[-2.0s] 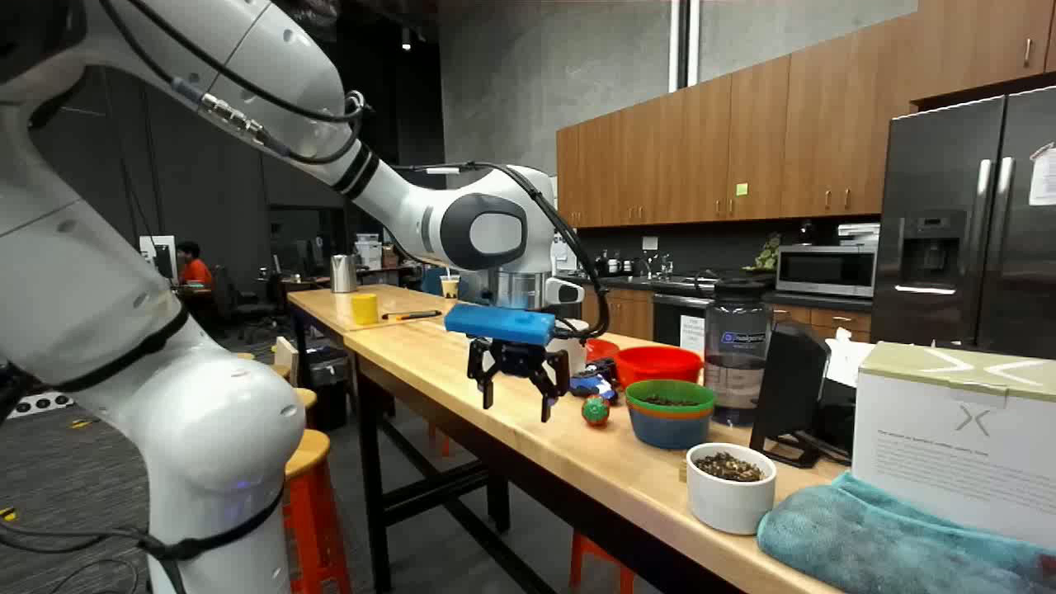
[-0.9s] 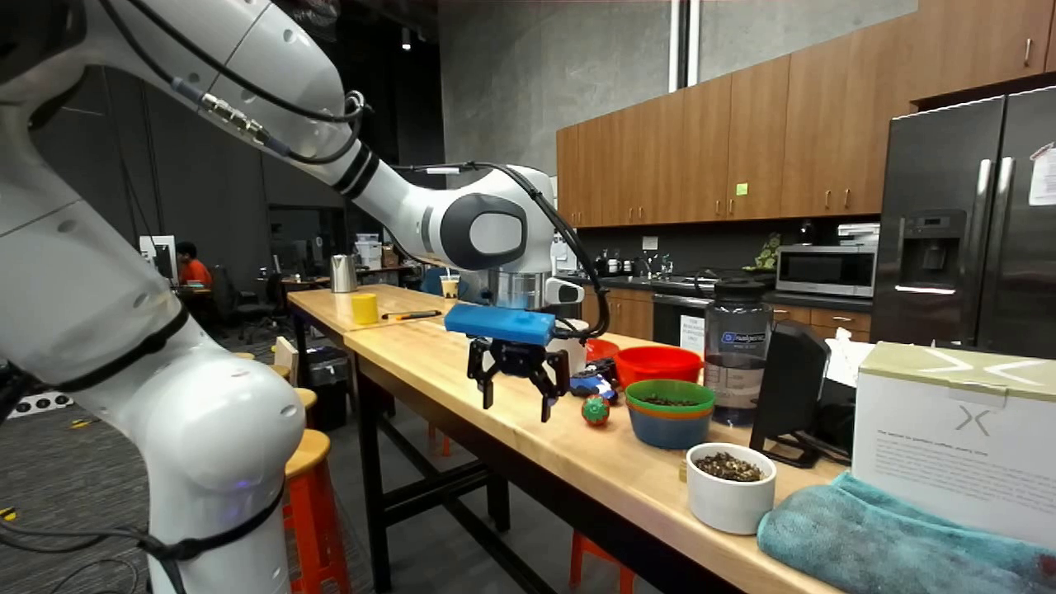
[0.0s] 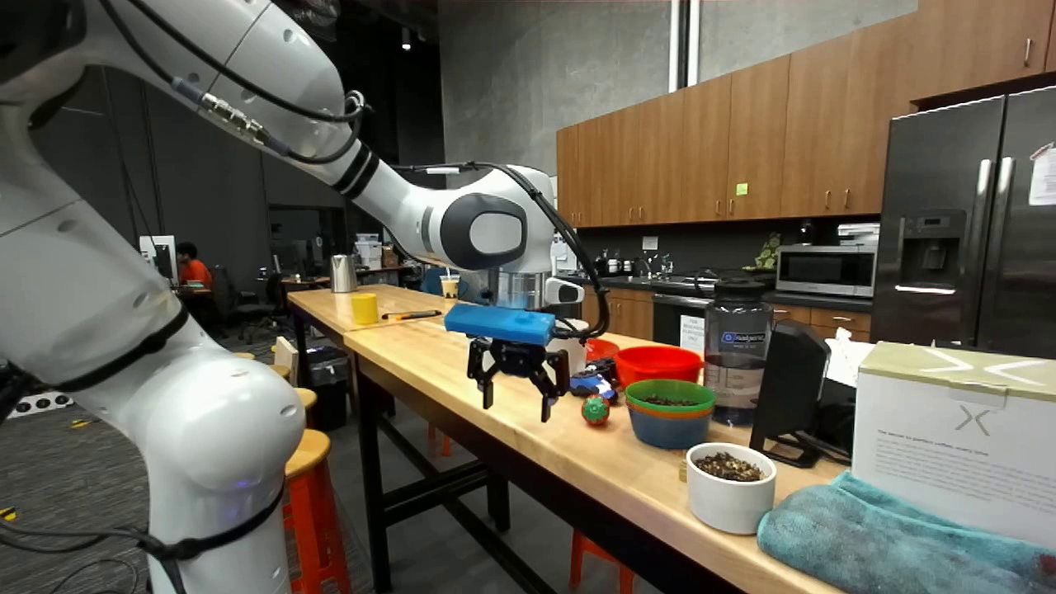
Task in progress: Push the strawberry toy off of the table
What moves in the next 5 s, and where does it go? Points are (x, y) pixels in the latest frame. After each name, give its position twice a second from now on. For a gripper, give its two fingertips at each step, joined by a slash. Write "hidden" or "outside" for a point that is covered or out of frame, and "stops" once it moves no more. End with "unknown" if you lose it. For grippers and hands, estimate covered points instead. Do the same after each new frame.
gripper: (544, 421)/(491, 409) (542, 418)/(489, 407) (539, 421)/(486, 410) (497, 481)/(446, 457) (522, 447)/(470, 430) (548, 390)/(495, 381) (532, 398)/(505, 393) (500, 438)/(499, 438) (510, 448)/(509, 448) (513, 422)/(513, 422) (536, 384)/(536, 384)

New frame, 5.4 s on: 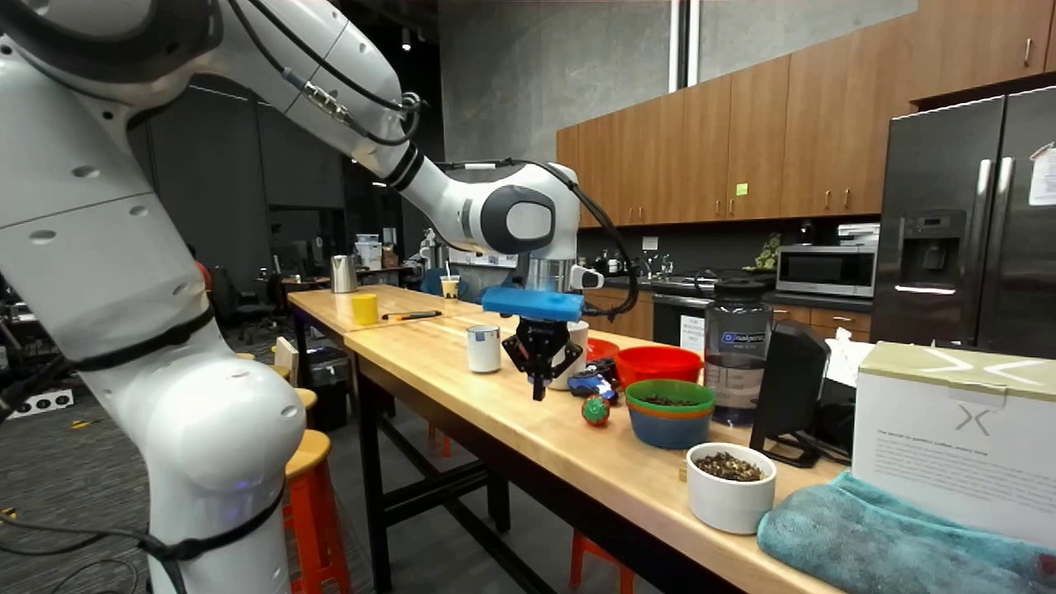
red and green strawberry toy: (596, 411) (596, 411) (596, 411) (596, 411) (596, 411) (596, 411) (591, 411) (585, 411) (575, 410) (564, 409) (554, 407)
gripper: (539, 400)/(539, 400) (547, 414)/(547, 414) (555, 414)/(555, 413) (562, 411)/(562, 411) (590, 409)/(590, 409) (618, 403)/(618, 403) (616, 405)/(616, 405) (606, 408)/(605, 408) (600, 407)/(599, 407) (591, 411)/(591, 411) (574, 421)/(573, 421)

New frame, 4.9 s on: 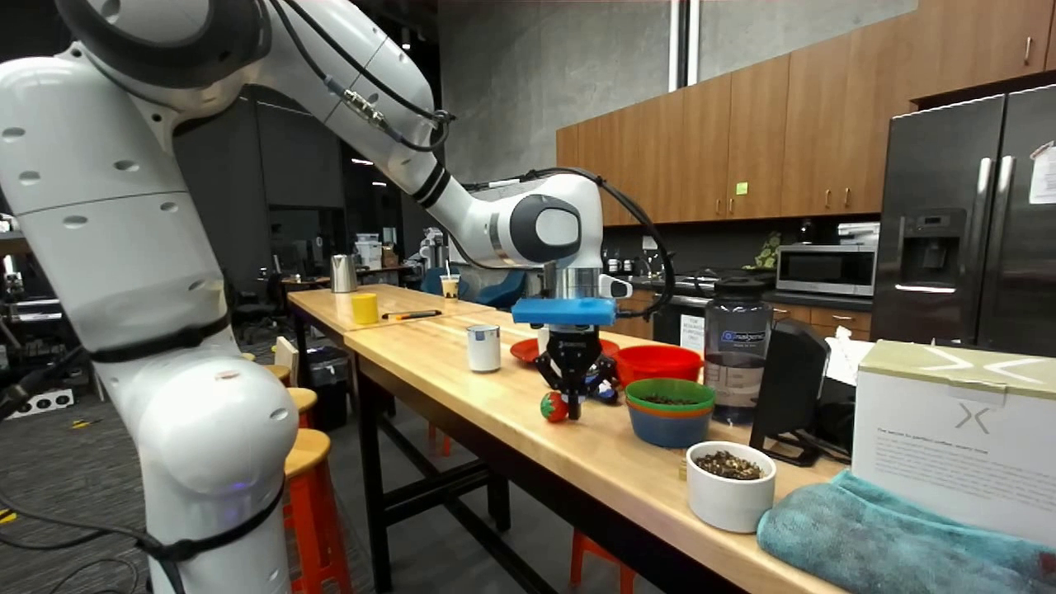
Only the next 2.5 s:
red and green strawberry toy: (554, 408) (551, 407) (538, 405) (505, 401) (477, 398) hidden
gripper: (575, 420)/(575, 420) (571, 422)/(571, 421) (564, 421)/(564, 421) (540, 418)/(539, 418) (550, 417)/(530, 414) (550, 417)/(530, 413)

